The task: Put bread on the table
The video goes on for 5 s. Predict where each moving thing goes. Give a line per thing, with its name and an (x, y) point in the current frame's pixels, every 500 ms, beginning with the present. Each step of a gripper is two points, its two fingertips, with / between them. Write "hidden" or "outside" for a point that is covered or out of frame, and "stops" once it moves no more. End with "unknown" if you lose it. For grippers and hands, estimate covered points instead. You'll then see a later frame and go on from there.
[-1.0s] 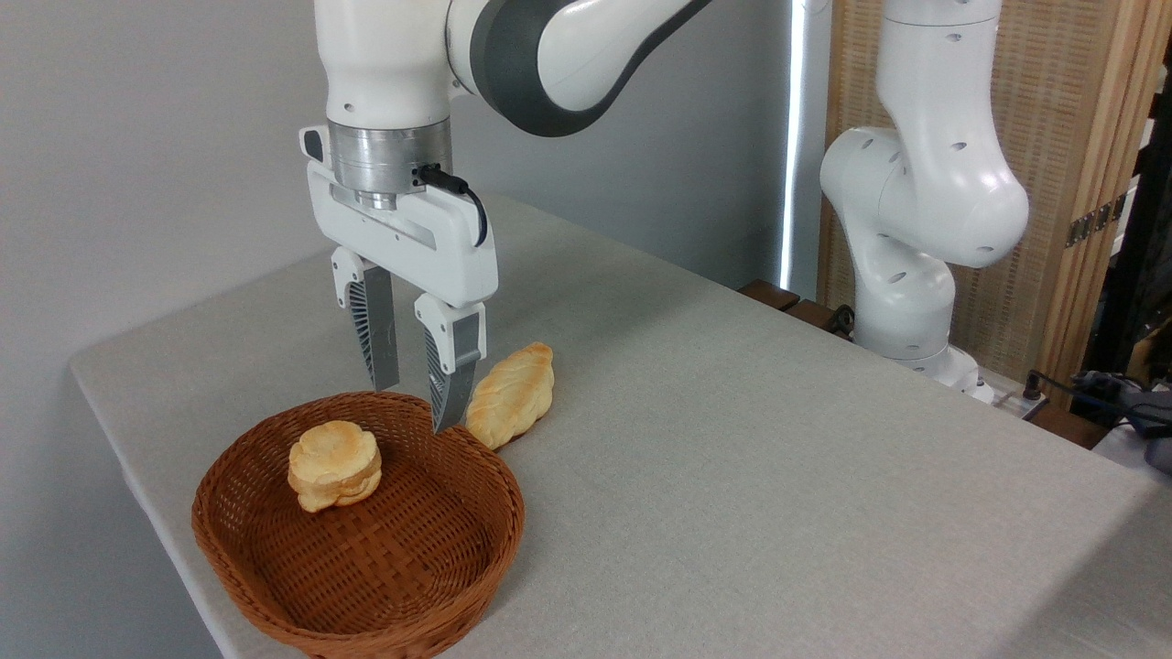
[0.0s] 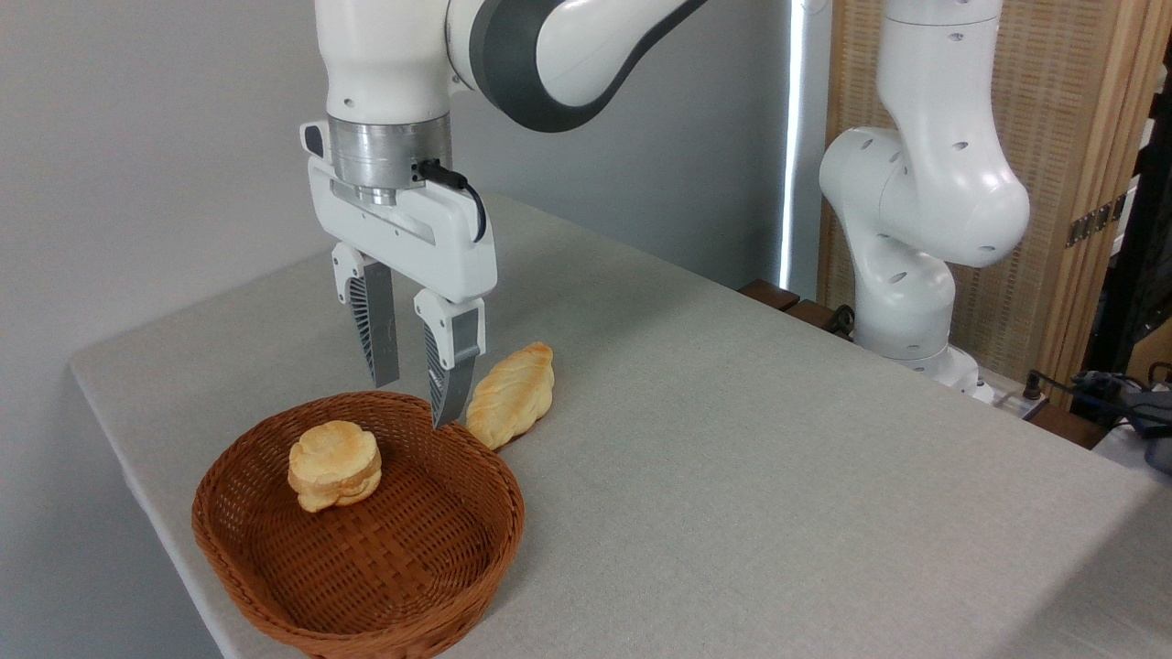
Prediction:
round golden bread roll: (335, 465) (335, 465) (335, 465) (335, 465) (335, 465) (335, 465) (334, 465) (335, 460) (343, 438) (402, 405) (493, 394)
robot gripper: (385, 384)/(443, 427) (354, 393)/(405, 436) (323, 401)/(367, 446) (310, 418)/(349, 463) (313, 434)/(349, 477) (316, 439)/(349, 479) (317, 442)/(349, 478) (320, 439)/(349, 472) (327, 409)/(355, 441) (381, 375)/(414, 405) (465, 366)/(504, 393)

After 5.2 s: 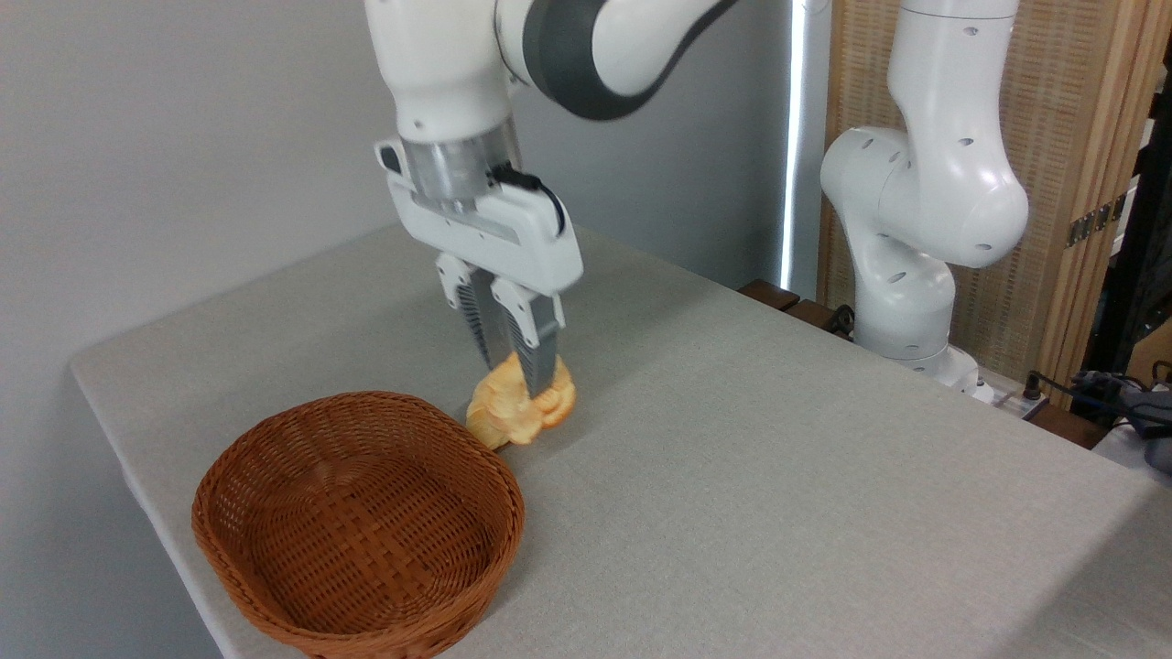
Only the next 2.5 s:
round golden bread roll: (529, 397) (559, 410) (559, 410) (558, 414) (564, 425) (564, 425)
robot gripper: (498, 370)/(538, 395) (526, 386)/(569, 412) (526, 386)/(569, 412) (518, 385)/(571, 418) (489, 385)/(548, 421) (439, 373)/(498, 414)

